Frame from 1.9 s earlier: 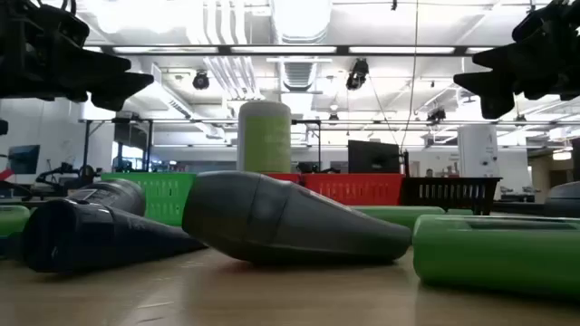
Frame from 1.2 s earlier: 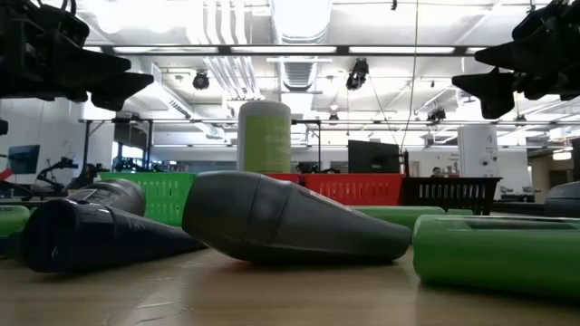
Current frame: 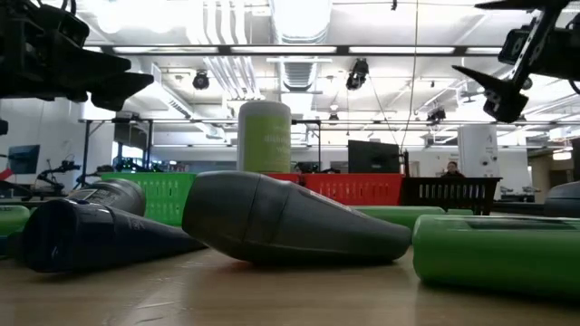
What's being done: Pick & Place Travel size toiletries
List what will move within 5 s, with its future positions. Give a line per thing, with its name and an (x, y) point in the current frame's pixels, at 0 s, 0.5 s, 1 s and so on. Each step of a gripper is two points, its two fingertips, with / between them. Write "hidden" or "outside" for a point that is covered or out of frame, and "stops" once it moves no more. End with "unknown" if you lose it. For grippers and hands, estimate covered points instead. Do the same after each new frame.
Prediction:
small gray tube: hidden hidden hidden hidden hidden hidden hidden hidden hidden (538, 91) (443, 149)
robot's right gripper: (473, 9)/(452, 67) (460, 25)/(447, 73) (433, 24)/(439, 76) (551, 67)/outside outside outside outside outside outside (528, 99)/(533, 102) (434, 150)/(438, 152)

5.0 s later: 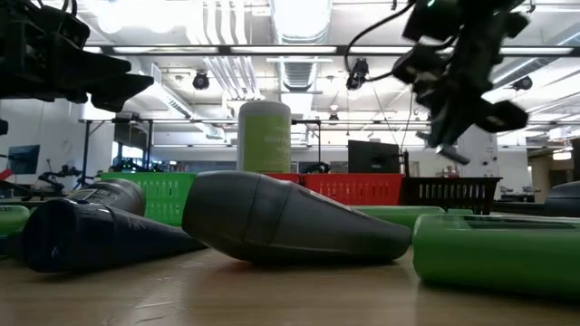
robot's left gripper: (150, 90)/(128, 78) (150, 90)/(128, 78) (150, 90)/(128, 78) (150, 90)/(128, 78) (150, 90)/(128, 78) (150, 90)/(128, 78) (150, 65)/(131, 23) (153, 63)/(144, 20) (81, 96)/(103, 69) outside outside
robot's right gripper: (434, 150)/(438, 152) (426, 190)/(431, 192) (426, 185)/(442, 189) (456, 129)/(482, 141) (527, 126)/(571, 147) (510, 127)/(556, 151) (493, 117)/(530, 142) (477, 117)/(504, 143) (487, 125)/(507, 149) (499, 129)/(515, 148) (521, 137)/(539, 158)

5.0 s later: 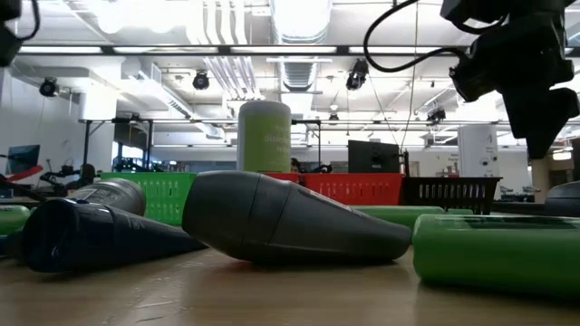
dark gray bottle: hidden hidden hidden hidden hidden (149, 104) (164, 152) (169, 170) hidden hidden hidden
robot's left gripper: outside outside outside outside (14, 127)/(56, 103) (155, 121)/(178, 107) (163, 165)/(188, 156) (165, 173)/(192, 165) (169, 143)/(202, 128) (60, 112)/(81, 90) outside
robot's right gripper: (521, 137)/(539, 158) (521, 136)/(538, 157) (518, 135)/(537, 157) (515, 134)/(534, 155) (511, 133)/(533, 156) (505, 134)/(526, 155) stops

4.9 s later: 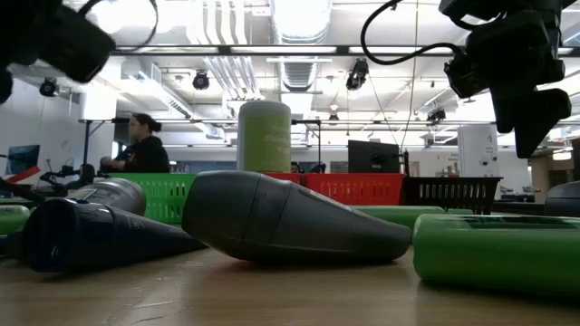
green shampoo bottle: (5, 221) (5, 221) (5, 221) (5, 221) (19, 209) (73, 167) (171, 99) (254, 78) (263, 90) (268, 85) (272, 82)
silver labeled bottle: (93, 209) (93, 209) (93, 209) (93, 209) (101, 209) (109, 209) stops
robot's left gripper: outside outside outside outside outside outside (169, 121)/(170, 116) (238, 96)/(242, 90) (249, 104)/(254, 100) (253, 102)/(259, 98) (255, 101)/(262, 96)
robot's right gripper: (505, 132)/(525, 157) (508, 132)/(525, 156) (508, 132)/(526, 156) (507, 132)/(526, 157) (507, 132)/(524, 156) (451, 73)/(458, 120) (351, 39)/(365, 96) (295, 60)/(317, 107) (275, 53)/(297, 102) (274, 51)/(290, 87) (277, 57)/(290, 86)

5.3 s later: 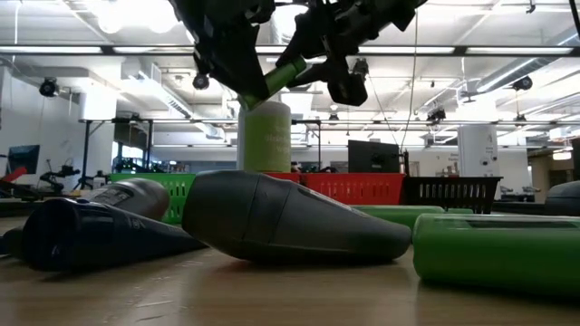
green shampoo bottle: (272, 82) (300, 108) (329, 134) (346, 157) (320, 170) hidden hidden hidden hidden hidden hidden
robot's left gripper: (256, 100)/(262, 95) (252, 100)/(259, 94) (220, 107)/(227, 97) (221, 81)/(234, 67) (216, 82)/(228, 72) (215, 83)/(226, 73) (216, 76)/(229, 65) (222, 70)/(235, 55) (209, 45)/(224, 29) (238, 31)/(251, 6) (260, 24)/outside
robot's right gripper: (280, 66)/(289, 84) (289, 82)/(297, 95) (371, 107)/(377, 119) (347, 133)/(355, 148) (339, 143)/(351, 157) (322, 130)/(336, 147) (324, 87)/(332, 105) (405, 84)/(406, 107) outside/(433, 13) outside outside/(470, 30)

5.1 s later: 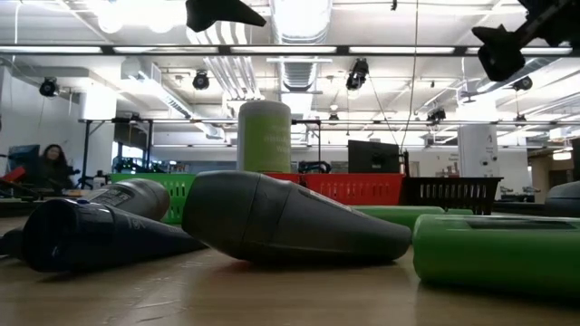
robot's left gripper: (260, 23)/outside (260, 22)/outside (265, 10)/outside (272, 17)/outside (283, 7)/outside (285, 1)/outside outside (286, 0)/outside (280, 14)/outside (257, 63)/(283, 22) (163, 79)/(196, 25)
robot's right gripper: outside/(474, 32) (527, 29)/(479, 69) (515, 40)/(473, 68) (513, 28)/(477, 54) (514, 33)/(476, 59) (518, 30)/(472, 62) (523, 27)/(470, 64) (526, 24)/(468, 65) (521, 28)/(471, 63) (517, 31)/(473, 62) (514, 34)/(476, 60)

